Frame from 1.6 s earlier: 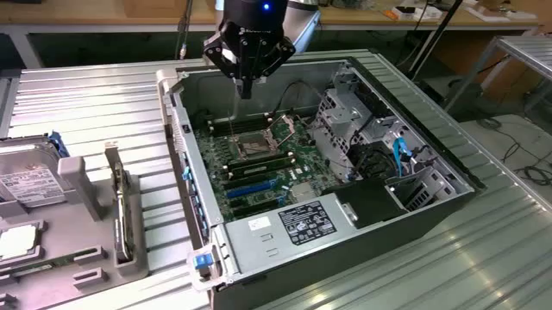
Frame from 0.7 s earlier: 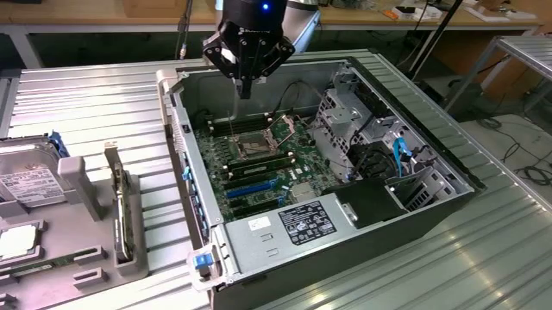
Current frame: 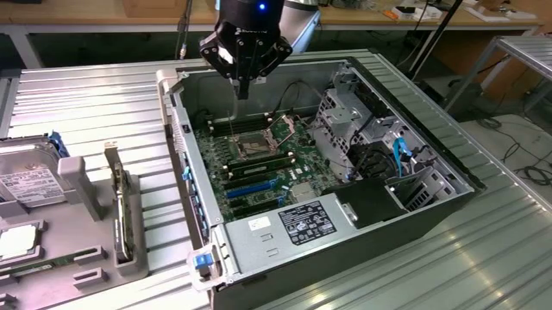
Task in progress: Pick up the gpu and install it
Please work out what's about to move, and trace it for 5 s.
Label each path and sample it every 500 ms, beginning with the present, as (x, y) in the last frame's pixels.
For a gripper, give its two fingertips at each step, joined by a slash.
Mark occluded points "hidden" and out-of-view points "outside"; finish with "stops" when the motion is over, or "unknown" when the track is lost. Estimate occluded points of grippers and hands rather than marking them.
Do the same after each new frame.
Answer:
gripper: (243, 94)/(242, 94) (239, 95)/(239, 95) (233, 96)/(233, 96) (227, 96)/(227, 96) (222, 97)/(222, 97) (219, 97)/(218, 97) (214, 98)/(214, 98) (211, 98)/(211, 98) (207, 99)/(206, 99) (204, 99)/(203, 99) (201, 99)/(201, 99)

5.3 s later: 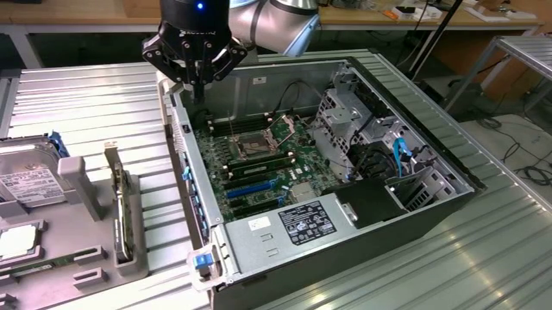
gripper: (200, 100)/(199, 100) (197, 100)/(197, 100) (192, 100)/(192, 100) (188, 101)/(188, 101) (183, 102)/(183, 102) (180, 102)/(179, 102) (177, 102)/(177, 102) (172, 103)/(172, 103) (167, 103)/(167, 104) (161, 104)/(161, 104) (156, 105)/(155, 105)

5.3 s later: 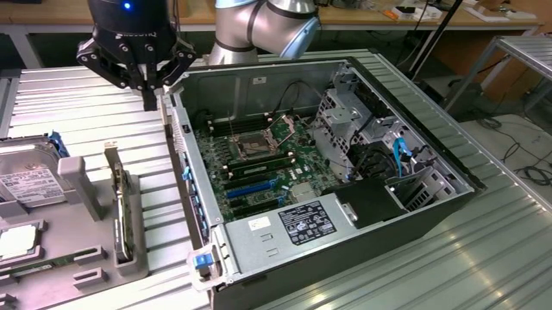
gripper: (153, 105)/(153, 105) (148, 106)/(147, 106) (143, 106)/(142, 107) (136, 107)/(135, 107) (132, 108)/(132, 108) (128, 108)/(128, 108) (123, 109)/(122, 109) (118, 110)/(117, 110) (111, 110)/(110, 111) (104, 111)/(104, 111) (98, 112)/(98, 112)

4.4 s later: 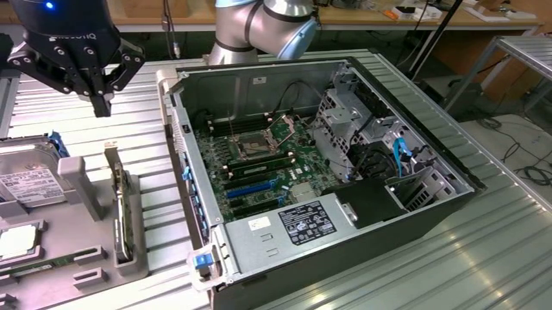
gripper: (105, 111)/(105, 111) (100, 112)/(99, 112) (94, 113)/(93, 113) (88, 113)/(88, 113) (87, 113)/(86, 114) (87, 113)/(86, 114) (87, 113)/(86, 114) (87, 113)/(86, 114) (94, 113)/(79, 114) (104, 111)/(67, 114) (105, 111)/(66, 114)

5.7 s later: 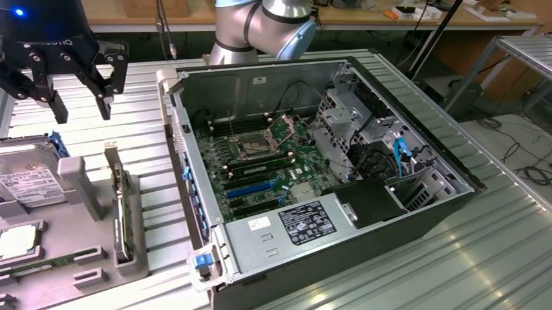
gripper: (106, 114)/(67, 118) (107, 117)/(69, 120) (108, 118)/(69, 122) (109, 121)/(71, 124) (110, 123)/(72, 127) (111, 126)/(73, 130) (112, 133)/(74, 137) (113, 141)/(75, 145) (114, 148)/(76, 153) (115, 157)/(77, 162) (116, 164)/(77, 170)

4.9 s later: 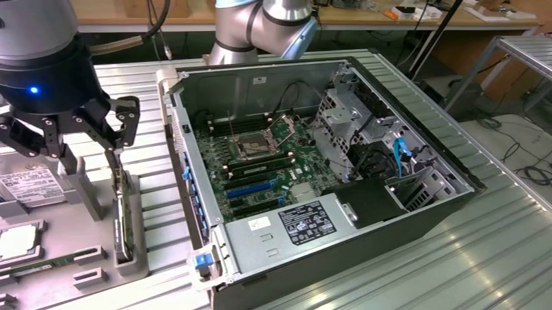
gripper: (116, 163)/(77, 168) (118, 174)/(78, 179) (120, 186)/(79, 192) (121, 191)/(80, 198) (121, 194)/(81, 201) (123, 200)/(84, 207) (125, 205)/(86, 212) (126, 208)/(88, 215) (128, 213)/(90, 221) (129, 216)/(92, 224) (130, 220)/(94, 227)

